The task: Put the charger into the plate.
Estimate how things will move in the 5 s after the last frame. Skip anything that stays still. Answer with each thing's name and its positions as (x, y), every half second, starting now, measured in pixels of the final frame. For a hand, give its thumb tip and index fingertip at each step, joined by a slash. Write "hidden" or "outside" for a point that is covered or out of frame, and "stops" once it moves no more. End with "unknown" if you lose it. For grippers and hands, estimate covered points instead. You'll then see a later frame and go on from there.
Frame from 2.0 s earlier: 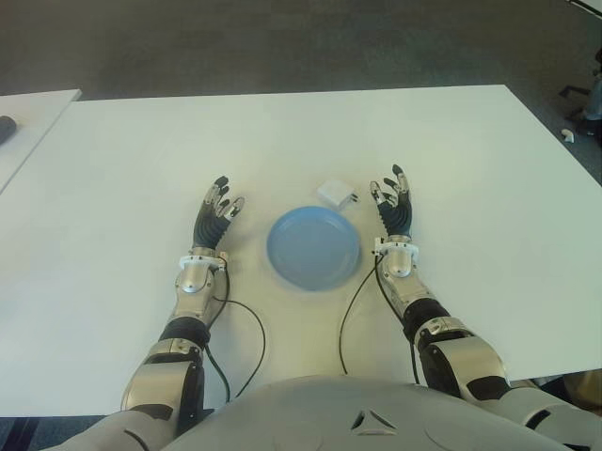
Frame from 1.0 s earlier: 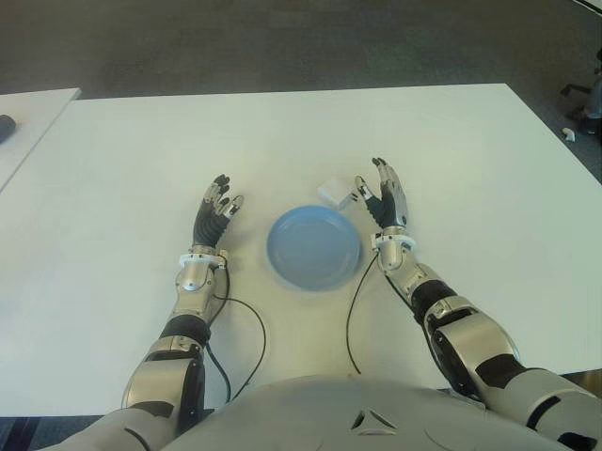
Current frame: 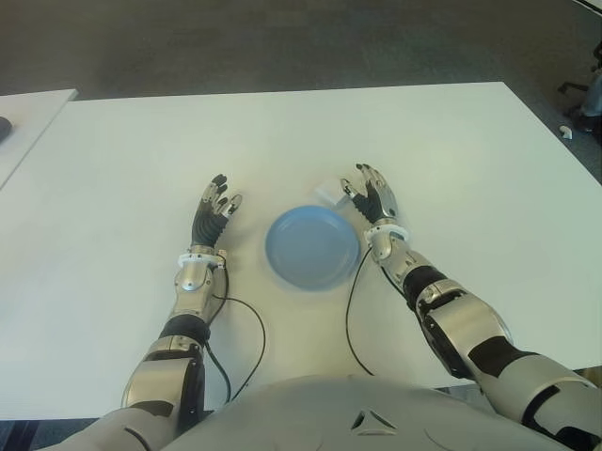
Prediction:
right robot hand: (342, 179)/(357, 164) (338, 181)/(353, 167) (333, 183)/(347, 168) (330, 181)/(344, 166) (342, 171)/(355, 155) (359, 156)/(371, 140) (363, 153)/(375, 137) (367, 150)/(379, 135) (348, 161)/(361, 146) (325, 176)/(337, 161) (317, 183)/(329, 166)

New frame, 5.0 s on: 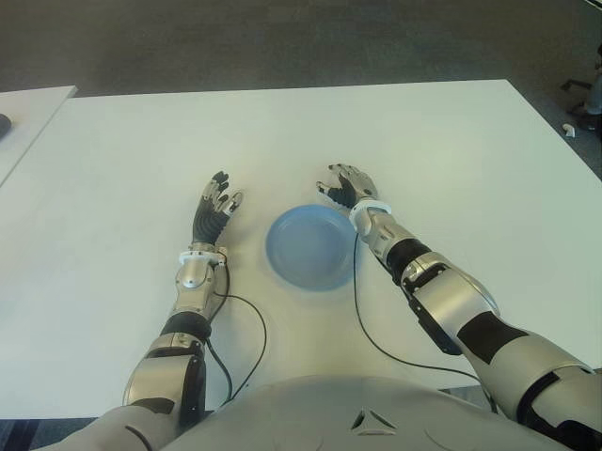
white charger: (336, 194) (336, 194) (336, 194) (336, 193) (338, 193) (342, 193) (345, 193) (355, 194) (367, 196) (373, 198) (375, 198)
right robot hand: (317, 183)/(329, 166) (312, 189)/(325, 170) (312, 193)/(325, 172) (313, 195)/(326, 173) (316, 197)/(328, 174) (321, 198)/(333, 173) (323, 198)/(336, 173) (331, 200)/(344, 173) (343, 202)/(356, 174) (349, 204)/(362, 175) (350, 207)/(363, 175)

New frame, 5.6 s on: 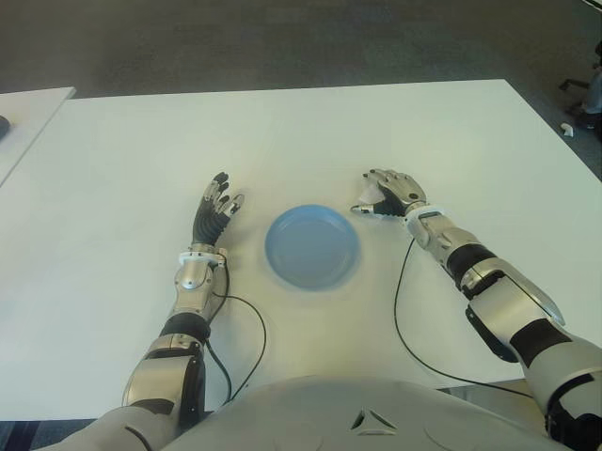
white charger: (376, 199) (378, 202) (380, 204) (380, 204) (381, 204) (382, 203) (378, 187) (374, 172) (367, 164) (347, 179) (319, 206)
right robot hand: (351, 210)/(364, 175) (353, 210)/(371, 182) (352, 208)/(371, 184) (352, 208)/(371, 185) (353, 208)/(371, 185) (354, 207)/(373, 185) (348, 194)/(367, 169) (343, 181)/(361, 153) (335, 175)/(353, 144) (316, 190)/(332, 160) (289, 217)/(304, 186)

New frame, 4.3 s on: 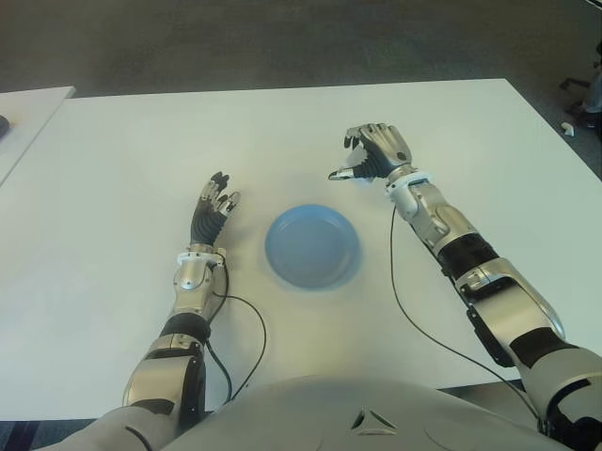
white charger: (361, 165) (325, 200) (310, 215) (308, 224) (313, 230) (312, 241) stops
right robot hand: (329, 178)/(346, 147) (295, 210)/(310, 180) (280, 227)/(293, 195) (278, 235)/(291, 203) (284, 240)/(286, 192) (285, 237)/(282, 186) (284, 234)/(281, 184) (285, 226)/(285, 172) (300, 216)/(308, 169) (319, 207)/(335, 168) (332, 200)/(354, 168)

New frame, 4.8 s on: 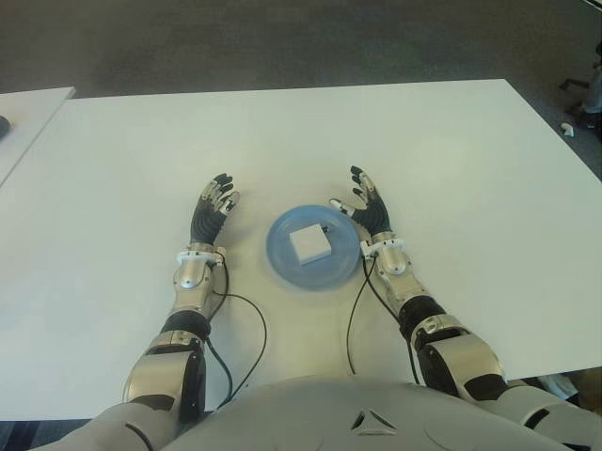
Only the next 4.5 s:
right robot hand: (330, 201)/(352, 168) (335, 198)/(357, 167) (342, 194)/(363, 166) (352, 191)/(371, 166) (363, 186)/(383, 165) (367, 185)/(388, 164) (369, 185)/(390, 164) (369, 185)/(390, 164) stops

